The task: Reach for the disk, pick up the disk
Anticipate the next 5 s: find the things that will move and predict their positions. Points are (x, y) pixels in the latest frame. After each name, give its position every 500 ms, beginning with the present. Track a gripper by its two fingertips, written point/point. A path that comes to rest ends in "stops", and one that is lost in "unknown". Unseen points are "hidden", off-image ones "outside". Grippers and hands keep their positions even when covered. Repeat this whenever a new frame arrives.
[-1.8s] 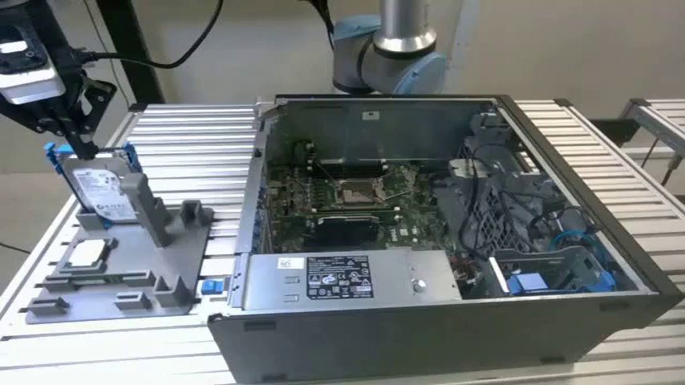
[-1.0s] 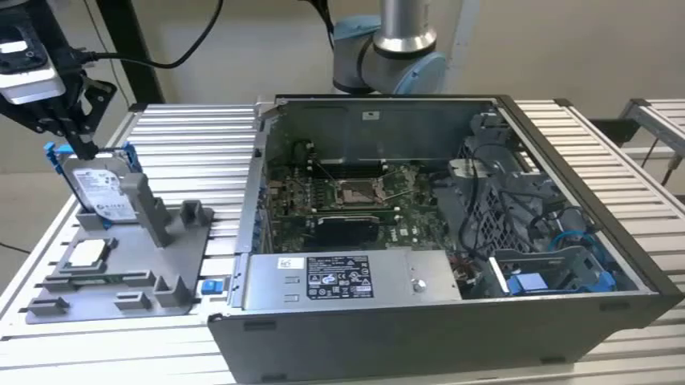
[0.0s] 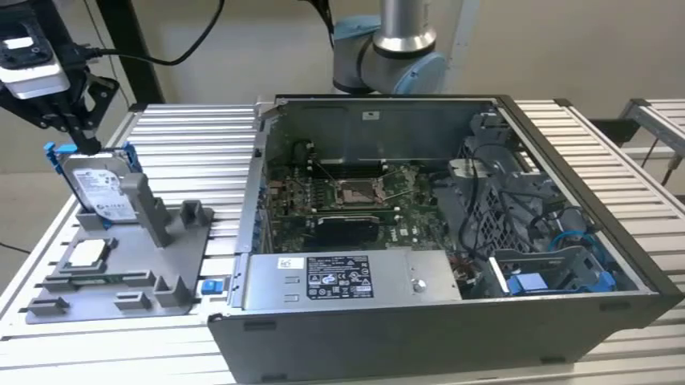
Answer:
gripper: (91, 152)/(91, 152) (98, 142)/(98, 142) (101, 135)/(101, 135) (102, 132)/(102, 132) (103, 129)/(103, 129) (102, 127)/(102, 127) (101, 122)/(101, 122) (100, 120)/(100, 120) (93, 119)/(93, 119) (81, 120)/(81, 120) (72, 125)/(72, 125)

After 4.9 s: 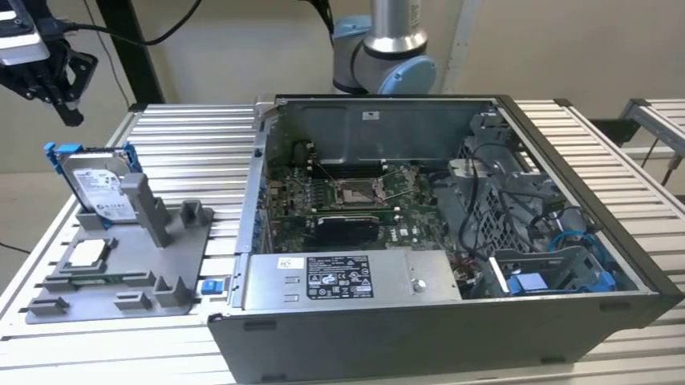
gripper: (74, 124)/(74, 124) (65, 131)/(65, 131) (58, 137)/(58, 137) (55, 138)/(55, 138) (56, 135)/(56, 135) (59, 129)/(59, 129) (57, 128)/(57, 128) stops

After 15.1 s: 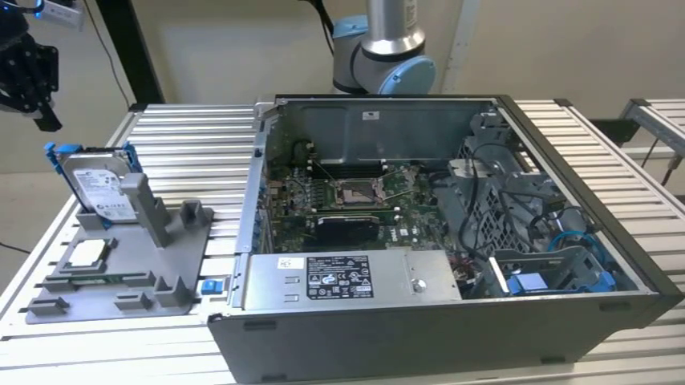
gripper: (51, 130)/(51, 130) (51, 130)/(51, 130) (51, 130)/(51, 130) (51, 130)/(51, 130) (51, 130)/(51, 130) (52, 132)/(52, 132) (56, 136)/(56, 136) (63, 130)/(51, 145) (72, 120)/(44, 156) (76, 126)/(51, 162) (79, 131)/(55, 167)

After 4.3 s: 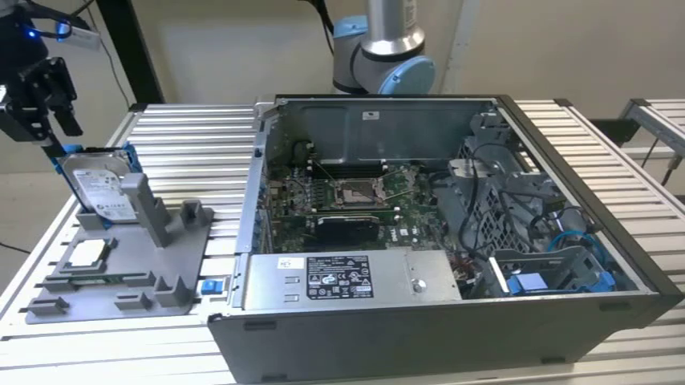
gripper: (75, 124)/(49, 159) (78, 129)/(54, 165) (81, 134)/(58, 170) (83, 139)/(61, 175) (86, 143)/(65, 180) (88, 148)/(69, 184) (91, 152)/(72, 189) (94, 156)/(75, 193) stops

